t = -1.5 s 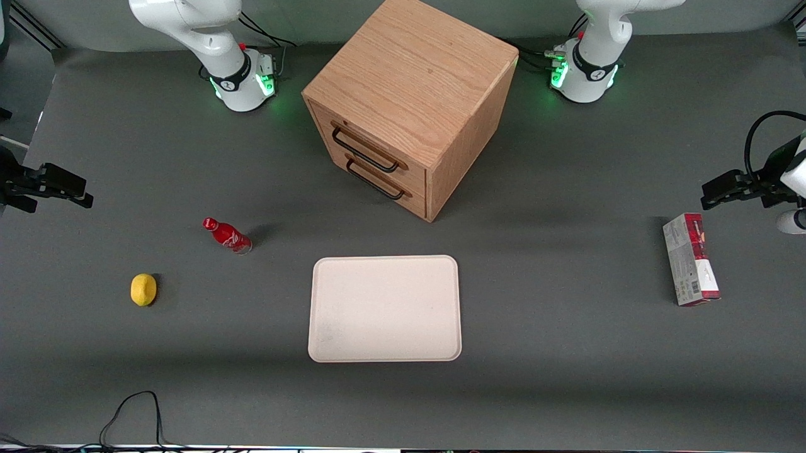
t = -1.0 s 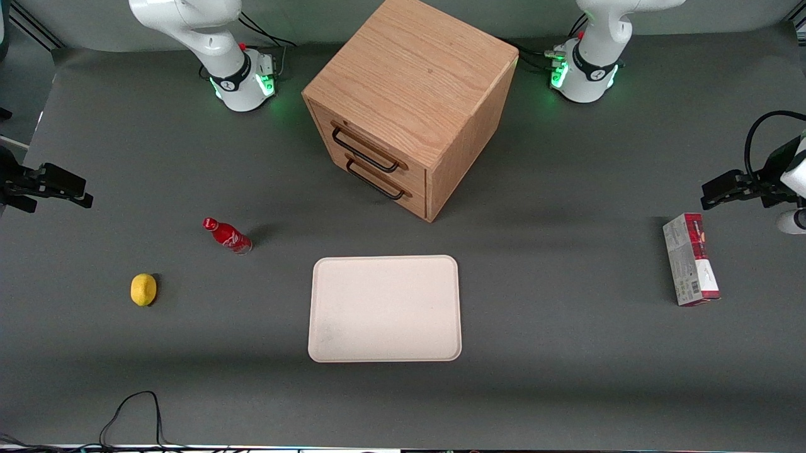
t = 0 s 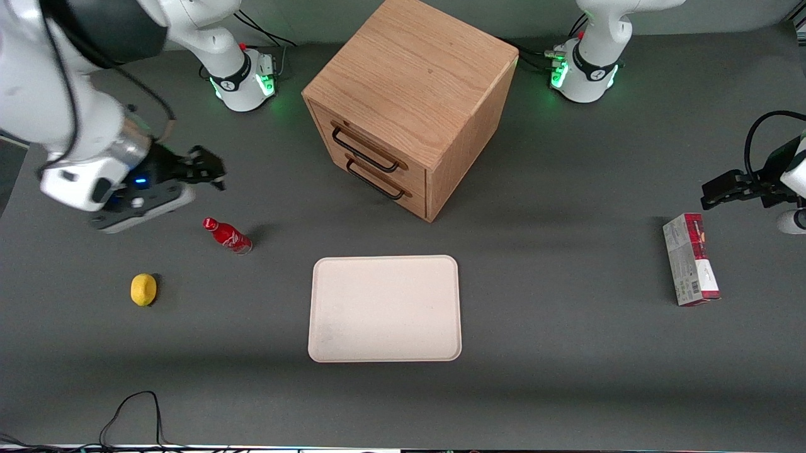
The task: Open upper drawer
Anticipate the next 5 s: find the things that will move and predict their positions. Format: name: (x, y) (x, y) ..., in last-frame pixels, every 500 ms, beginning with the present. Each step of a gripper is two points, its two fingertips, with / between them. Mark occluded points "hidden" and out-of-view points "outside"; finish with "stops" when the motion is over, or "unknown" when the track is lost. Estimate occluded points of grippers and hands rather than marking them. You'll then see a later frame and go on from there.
gripper: (174, 206)/(221, 187) (282, 177)/(319, 147) (312, 171)/(342, 137) (325, 170)/(352, 134) (336, 174)/(361, 141) (341, 178)/(365, 147) (341, 181)/(364, 148) (339, 185)/(361, 153) (342, 188)/(363, 157) (344, 191)/(365, 160) (331, 204)/(354, 173)

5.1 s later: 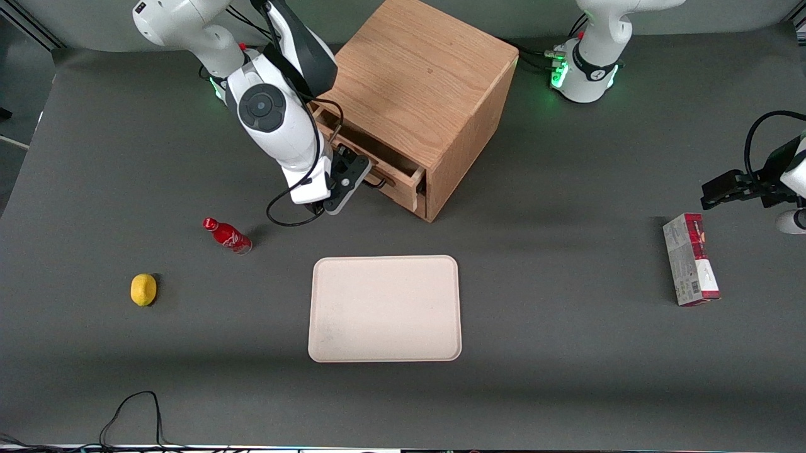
wooden upper drawer with black handle: (392, 115) (381, 130) (370, 145) (360, 160) (349, 175) (344, 182) (338, 190) stops
gripper: (329, 207)/(352, 176) (310, 228)/(335, 197) (300, 238)/(325, 207) (290, 247)/(315, 215) (275, 261)/(301, 229) (268, 270)/(295, 238) (257, 282)/(285, 250) (250, 281)/(278, 247) (213, 282)/(248, 248) (122, 265)/(169, 247) (79, 254)/(128, 243)

